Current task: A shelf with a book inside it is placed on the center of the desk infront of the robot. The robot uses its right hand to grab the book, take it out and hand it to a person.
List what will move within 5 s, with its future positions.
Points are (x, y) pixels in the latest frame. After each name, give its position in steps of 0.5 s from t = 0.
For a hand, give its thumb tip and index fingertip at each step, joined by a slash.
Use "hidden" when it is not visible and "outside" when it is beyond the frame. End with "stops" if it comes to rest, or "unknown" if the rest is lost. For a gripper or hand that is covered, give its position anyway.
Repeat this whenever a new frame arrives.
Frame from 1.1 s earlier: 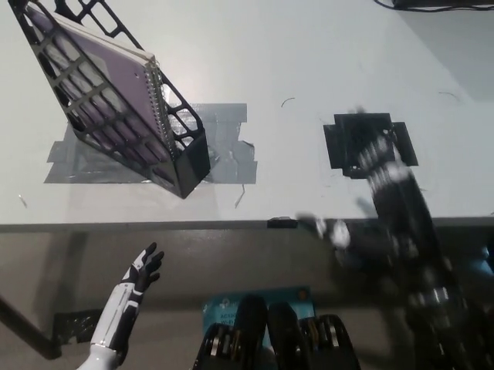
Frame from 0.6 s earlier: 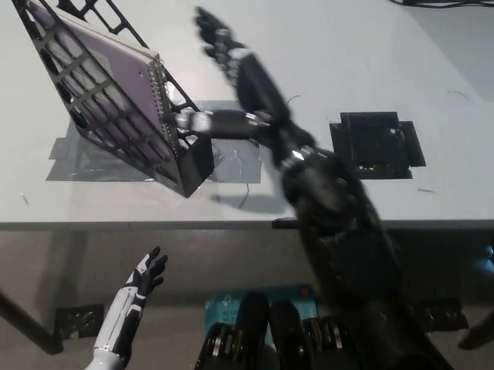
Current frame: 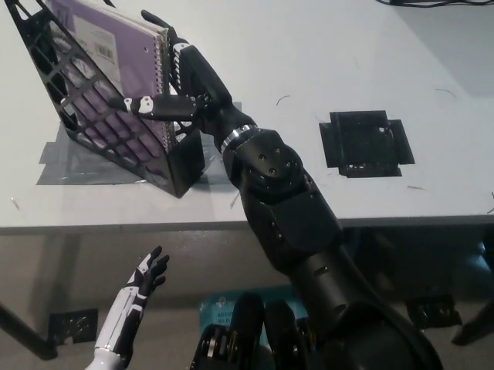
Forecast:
purple spiral notebook: (116, 77) (116, 77) (109, 89) (102, 97) (106, 93) (109, 90) (109, 90) (109, 90) (111, 90) (115, 91) (125, 67)
left robot hand: (150, 256)/(160, 247) (150, 256)/(160, 247) (151, 252)/(161, 244) (152, 248)/(163, 240) (153, 244)/(164, 235) (154, 239)/(165, 230) (155, 238)/(166, 230) (157, 234)/(167, 226) (158, 231)/(169, 223) stops
right robot hand: (110, 103)/(143, 13) (108, 99)/(147, 10) (91, 122)/(127, 24) (85, 143)/(121, 45) (103, 146)/(140, 62) (107, 143)/(146, 63) (103, 137)/(145, 61) (100, 135)/(143, 64) (100, 131)/(144, 70) (103, 123)/(148, 77) (111, 90)/(159, 55)

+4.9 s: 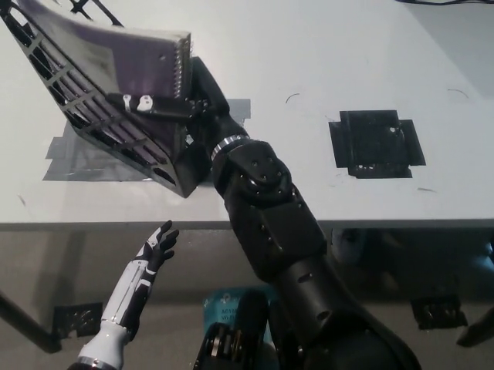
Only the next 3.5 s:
purple spiral notebook: (122, 72) (142, 33) (213, 4) (357, 15) (333, 62) (322, 43) hidden hidden
left robot hand: (159, 229)/(171, 222) (160, 230)/(171, 223) (161, 233)/(172, 225) (161, 241)/(171, 234) stops
right robot hand: (107, 98)/(154, 62) (135, 38)/(189, 15) (260, 0)/(297, 0) (393, 4)/(399, 4) (360, 59)/(362, 67) (347, 68)/(346, 84) (352, 103)/(344, 89) (384, 144)/(401, 123)

